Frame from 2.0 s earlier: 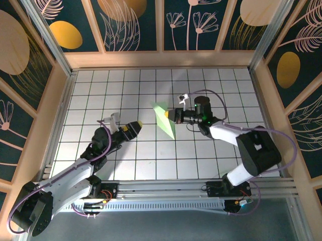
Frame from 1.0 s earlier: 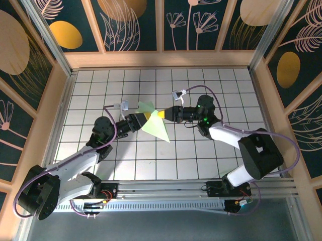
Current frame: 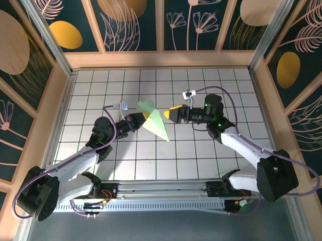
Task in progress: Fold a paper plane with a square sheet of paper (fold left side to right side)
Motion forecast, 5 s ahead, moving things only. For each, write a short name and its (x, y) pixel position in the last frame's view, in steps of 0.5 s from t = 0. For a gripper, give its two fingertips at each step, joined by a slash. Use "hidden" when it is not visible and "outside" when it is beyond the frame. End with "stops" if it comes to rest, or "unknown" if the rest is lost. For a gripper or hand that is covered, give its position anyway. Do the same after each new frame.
light green paper: (152, 120) (158, 119) (162, 122) (163, 117) (165, 114) (167, 119) (168, 124) stops
robot's left gripper: (148, 113)/(148, 113) (154, 112)/(154, 112) (157, 114)/(157, 114) (152, 114)/(155, 113) (126, 118)/(135, 116) (110, 127)/(120, 122) (112, 128)/(123, 123) (116, 128)/(128, 123) (124, 130)/(135, 126) (142, 125)/(152, 121) (154, 123)/(162, 119)
robot's right gripper: (165, 113)/(169, 111) (161, 131)/(163, 127) (163, 125)/(164, 124) (165, 122)/(165, 122) (164, 114)/(164, 114) (173, 122)/(174, 122) (166, 131)/(172, 126) (159, 128)/(175, 122) (172, 114)/(188, 115) (183, 115)/(196, 120) (183, 115)/(195, 120)

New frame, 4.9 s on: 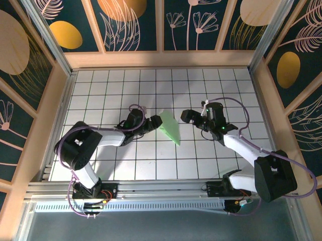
light green paper: (169, 126) (164, 129) (159, 133) (155, 137) (155, 138) (155, 139) (160, 137) (164, 137) (165, 136) stops
robot's left gripper: (152, 125)/(160, 120) (159, 120)/(160, 120) (153, 121)/(153, 121) (148, 131)/(148, 131) (148, 132)/(148, 132) (149, 134)/(149, 134) (153, 129)/(153, 129) (158, 130)/(158, 130) stops
robot's right gripper: (183, 115)/(195, 120) (185, 116)/(197, 120) (180, 119)/(190, 119) (166, 134)/(172, 130) (160, 137)/(163, 134) (160, 135)/(163, 131) (167, 132)/(172, 128) (171, 134)/(175, 129) (169, 134)/(171, 130) (169, 131)/(171, 128) (170, 127)/(171, 126)

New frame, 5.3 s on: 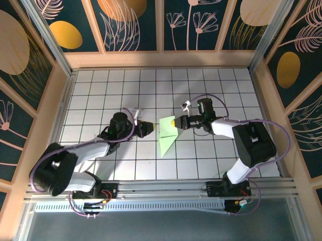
robot's left gripper: (151, 124)/(155, 125) (155, 134)/(160, 136) (170, 140)/(178, 144) (169, 139)/(177, 144) (169, 141)/(173, 143) (172, 142)/(172, 142) (172, 141)/(172, 141) (174, 141)/(174, 141) stops
robot's right gripper: (172, 124)/(172, 124) (177, 125)/(177, 125) (177, 124)/(177, 124) (177, 124)/(177, 125) (176, 125)/(177, 125) (177, 124)/(179, 125) (197, 110)/(206, 114) (195, 118)/(203, 121) (187, 123)/(195, 126) (180, 126)/(186, 129) (177, 129)/(182, 131)

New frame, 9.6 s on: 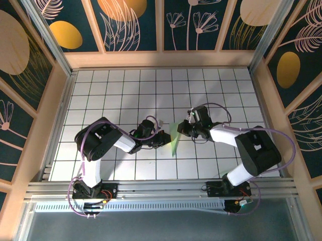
robot's left gripper: (172, 140)/(172, 140) (172, 140)/(172, 140) (173, 140)/(173, 140) (170, 135)/(171, 134) (174, 139)/(174, 139) (175, 143)/(175, 143) (175, 146)/(175, 146) stops

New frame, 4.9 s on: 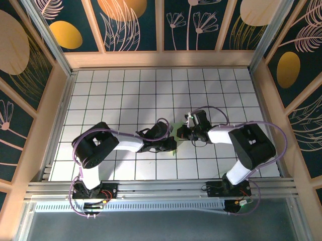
robot's right gripper: (177, 134)/(177, 134) (179, 131)/(179, 131) (181, 127)/(181, 127) (184, 119)/(184, 119) (191, 114)/(191, 114) (178, 132)/(179, 132) (174, 134)/(174, 134) stops

